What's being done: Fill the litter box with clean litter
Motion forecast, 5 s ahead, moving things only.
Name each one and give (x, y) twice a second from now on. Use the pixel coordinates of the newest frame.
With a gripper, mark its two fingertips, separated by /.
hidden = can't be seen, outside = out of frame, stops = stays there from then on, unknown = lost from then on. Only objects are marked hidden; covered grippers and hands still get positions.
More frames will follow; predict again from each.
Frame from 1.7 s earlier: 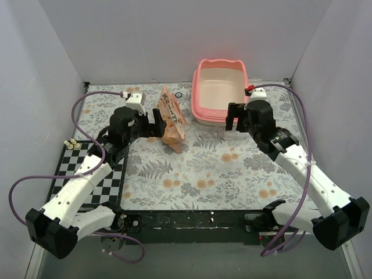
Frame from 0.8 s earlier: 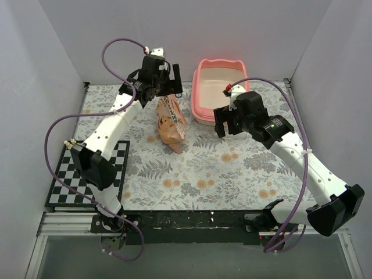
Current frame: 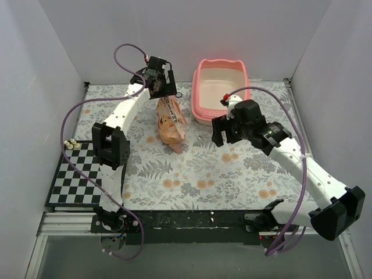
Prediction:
orange cat litter bag: (172, 121) (170, 128) (167, 134) (168, 144) (169, 153) stops
long metal bag clip: (172, 113) (172, 120) (172, 128) (170, 135) (169, 142) (172, 142) (174, 142) (176, 140) hidden hidden (265, 169)
robot's left gripper: (153, 98)/(172, 94) (163, 102)/(165, 101) (153, 111)/(155, 110) (156, 135)/(158, 134) (148, 138)/(165, 132) (141, 131)/(162, 125) (136, 126)/(160, 120) (136, 131)/(159, 126) (136, 128)/(160, 124) (142, 128)/(165, 124) (139, 125)/(162, 122)
robot's right gripper: (212, 139)/(229, 132) (212, 142)/(228, 135) (203, 146)/(217, 137) (185, 162)/(192, 144) (189, 166)/(193, 148) (186, 158)/(188, 140) (185, 152)/(186, 137) (184, 144)/(184, 144) (209, 122)/(209, 122) (268, 155)/(268, 155) (264, 166)/(271, 169)

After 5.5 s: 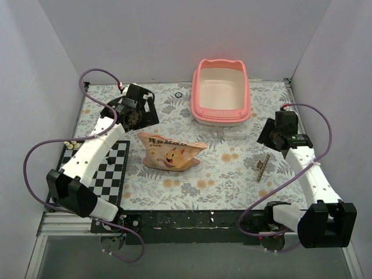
robot's left gripper: (130, 128)/(152, 121) (136, 145)/(156, 134) (138, 138)/(155, 127) (144, 130)/(145, 129) (149, 119)/(150, 119) (157, 123)/(158, 123) (159, 127)/(160, 128) (160, 128)/(160, 129) (160, 129)/(161, 129) (148, 109)/(158, 113) (154, 111)/(169, 118)
robot's right gripper: (259, 140)/(269, 144) (242, 134)/(252, 136) (239, 133)/(248, 135) (237, 134)/(246, 135) (214, 124)/(223, 120) (197, 128)/(202, 114) (192, 138)/(195, 126) (186, 138)/(188, 126) (181, 138)/(181, 134) (184, 133)/(184, 133) (185, 139)/(185, 139)

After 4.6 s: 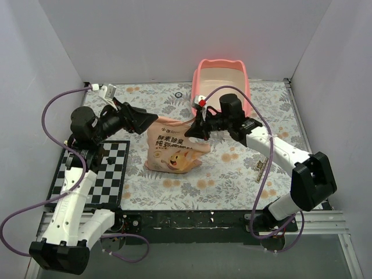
orange cat litter bag: (174, 146) (177, 152) (181, 154) (182, 156) (181, 152) (180, 151) (179, 151) (178, 151) stops
robot's left gripper: (146, 110)/(157, 115) (159, 113)/(173, 123) (165, 124)/(177, 139) (172, 145)/(173, 146) (166, 135)/(168, 136) (164, 129)/(165, 130) (158, 134)/(159, 135) (154, 136)/(155, 137) (151, 138)/(152, 139) stops
robot's right gripper: (185, 134)/(185, 134) (186, 143)/(186, 143) (189, 147)/(189, 147) (191, 148)/(191, 148) (185, 139)/(185, 139) (179, 141)/(179, 141) (184, 140)/(189, 129) (187, 147)/(190, 135) (182, 152)/(183, 141) (178, 156)/(179, 147) (183, 139)/(183, 139)

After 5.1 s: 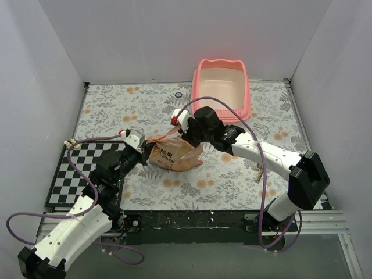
pink litter box: (221, 92) (221, 92) (221, 92) (221, 92) (221, 92) (221, 92) (221, 92) (221, 92) (221, 92) (221, 92) (213, 88)
robot's left gripper: (153, 140)/(154, 141) (155, 140)/(156, 141) (153, 139)/(155, 140) (153, 140)/(155, 141) (153, 139)/(155, 140) (149, 131)/(158, 136) (150, 121)/(159, 127) (146, 120)/(157, 127) (142, 116)/(157, 126) (144, 120)/(160, 129) (142, 121)/(159, 131)
robot's right gripper: (183, 136)/(183, 136) (187, 137)/(189, 134) (194, 127)/(194, 127) (187, 144)/(187, 144) (181, 154)/(181, 154) (181, 155)/(188, 143) (181, 152)/(188, 140) (190, 125)/(202, 113) (200, 100)/(213, 97) (193, 105)/(203, 103) (191, 106)/(191, 106)

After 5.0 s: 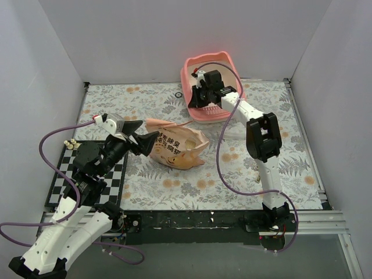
pink litter box: (212, 88) (202, 94) (198, 103) (195, 111) stops
clear plastic scoop: (227, 134) (227, 139) (227, 147) (227, 154) (227, 154) (227, 154) (227, 154) (230, 153) (237, 150) (225, 112) (210, 96)
robot's left gripper: (142, 121)/(159, 131) (147, 125)/(162, 135) (146, 127)/(161, 137) (144, 129)/(160, 140) (149, 133)/(166, 146) (150, 132)/(168, 144) (151, 131)/(169, 142) (151, 131)/(169, 143) (150, 129)/(169, 138) (160, 119)/(174, 125) (174, 131)/(177, 127)
robot's right gripper: (191, 106)/(191, 106) (199, 128)/(199, 126) (201, 124)/(204, 117) (220, 128)/(228, 124) (235, 154)/(246, 155) (236, 147)/(246, 150) (233, 142)/(242, 145) (236, 146)/(237, 147) (242, 140)/(242, 140) (221, 94)/(221, 94) (208, 76)/(208, 76)

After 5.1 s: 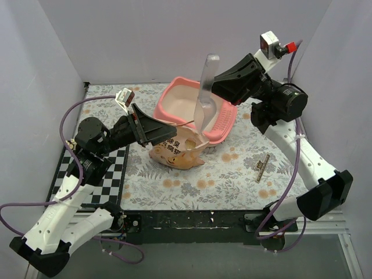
clear plastic scoop: (206, 97) (184, 105) (179, 105) (188, 109) (194, 108) (192, 107) (191, 120) (189, 132) (188, 138) stops
robot's left gripper: (176, 132)/(176, 126) (176, 128)/(171, 127) (175, 130)/(172, 130) (171, 136)/(170, 136) (172, 119)/(172, 119) (166, 116)/(167, 117) (163, 131)/(165, 132) (164, 136)/(165, 137) stops
robot's right gripper: (203, 82)/(203, 82) (179, 91)/(179, 91) (171, 90)/(171, 90) (191, 103)/(191, 103) (199, 121)/(201, 111) (199, 130)/(206, 124) (213, 144)/(215, 137) (214, 141)/(213, 134) (215, 134)/(213, 127) (213, 135)/(211, 130) (209, 133)/(207, 129)

